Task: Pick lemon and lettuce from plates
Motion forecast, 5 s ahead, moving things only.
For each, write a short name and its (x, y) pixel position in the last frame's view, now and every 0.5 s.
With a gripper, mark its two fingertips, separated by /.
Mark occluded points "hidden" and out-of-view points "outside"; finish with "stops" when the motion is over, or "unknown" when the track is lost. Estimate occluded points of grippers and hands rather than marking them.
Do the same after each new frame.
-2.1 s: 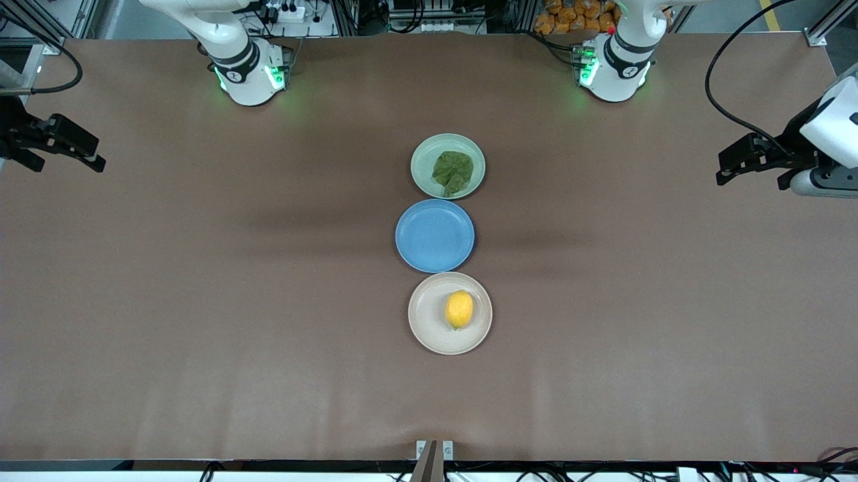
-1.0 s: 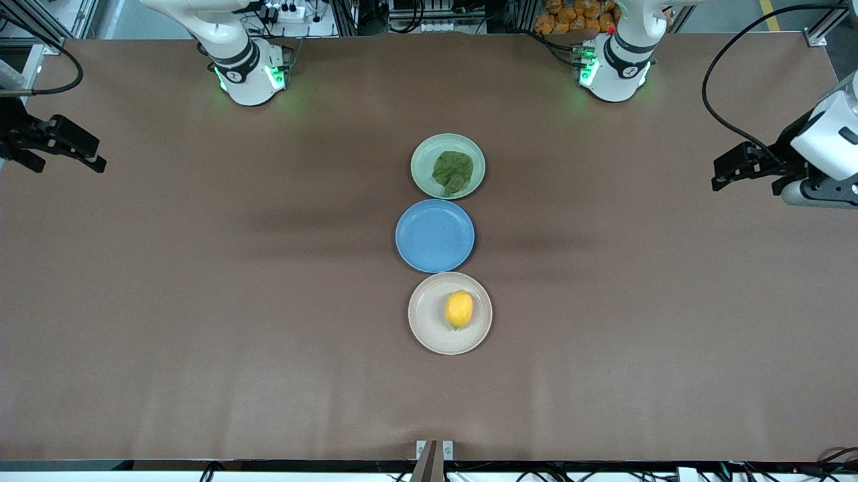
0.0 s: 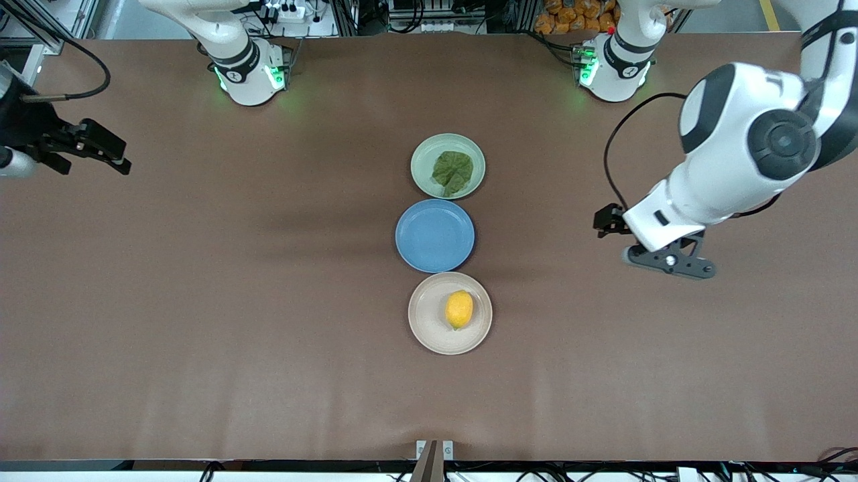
robot's left gripper: (602, 233)/(650, 243) (540, 258)/(583, 268) (512, 278)/(553, 289) (473, 300)/(513, 308) (451, 309)/(488, 315) (441, 308)/(477, 314) (438, 307)/(473, 313) (438, 308)/(472, 314) (438, 309)/(472, 315) (443, 313)/(466, 317) (445, 315)/(469, 319)
robot's right gripper: (71, 170)/(126, 170) (158, 171)/(210, 175) (242, 161)/(291, 168) (337, 160)/(379, 169) (378, 159)/(416, 172) (416, 163)/(448, 178) (429, 165)/(459, 182) (430, 168)/(457, 186) (433, 165)/(459, 182) stops

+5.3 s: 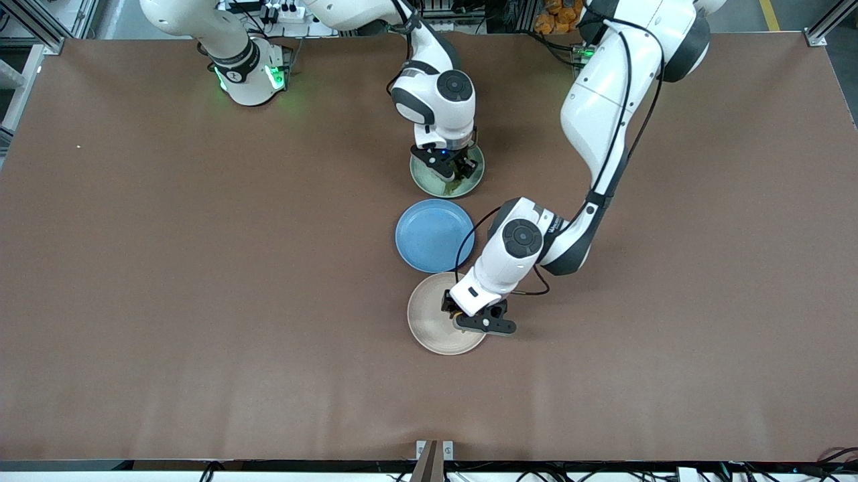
yellow lemon: hidden (507, 311) (566, 315) (596, 314) (609, 311) (621, 308) (625, 307) stops
green lettuce leaf: (453, 169) (452, 166) (454, 176) (405, 204) (333, 241) (261, 277) (201, 292) (177, 294) (183, 293) stops
robot's left gripper: (451, 315)/(475, 318) (487, 314)/(513, 316) (551, 319)/(579, 321) (605, 323)/(632, 324) (622, 315)/(648, 314) (610, 308)/(634, 305) (606, 310)/(630, 307) (611, 313)/(647, 310) (631, 308)/(671, 305) (650, 292)/(693, 288) (665, 253)/(714, 250)
robot's right gripper: (444, 165)/(460, 177) (456, 172)/(457, 173) (462, 177)/(463, 177) (422, 219)/(423, 220) (355, 255)/(356, 256) (263, 285)/(264, 286) (193, 289)/(194, 290) (158, 289)/(170, 291) (139, 287)/(176, 290) (130, 271)/(169, 274) (126, 243)/(169, 244)

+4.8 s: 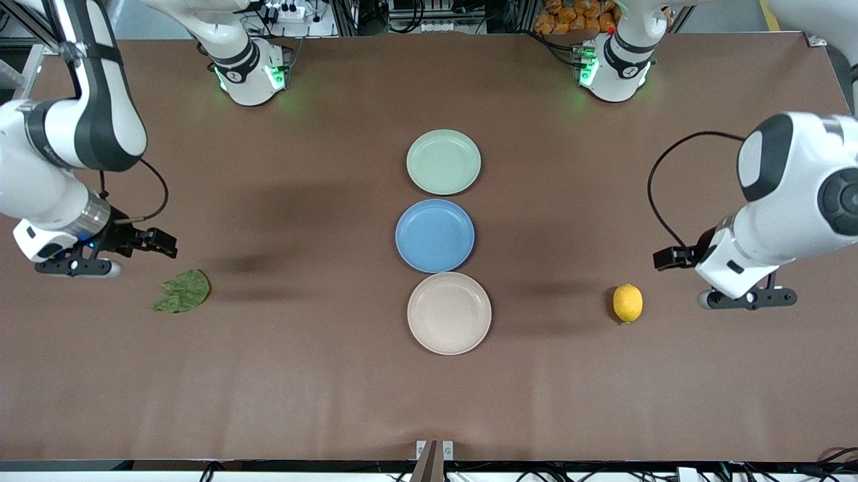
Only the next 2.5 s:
robot's left gripper: (660, 267)/(707, 264) (685, 238)/(735, 238) (715, 212)/(771, 213) (727, 185)/(786, 186) (728, 177)/(787, 177) (729, 176)/(789, 177)
robot's right gripper: (131, 254)/(172, 255) (115, 236)/(159, 236) (61, 209)/(112, 210) (36, 180)/(92, 181) (27, 176)/(83, 177) (29, 176)/(85, 177)

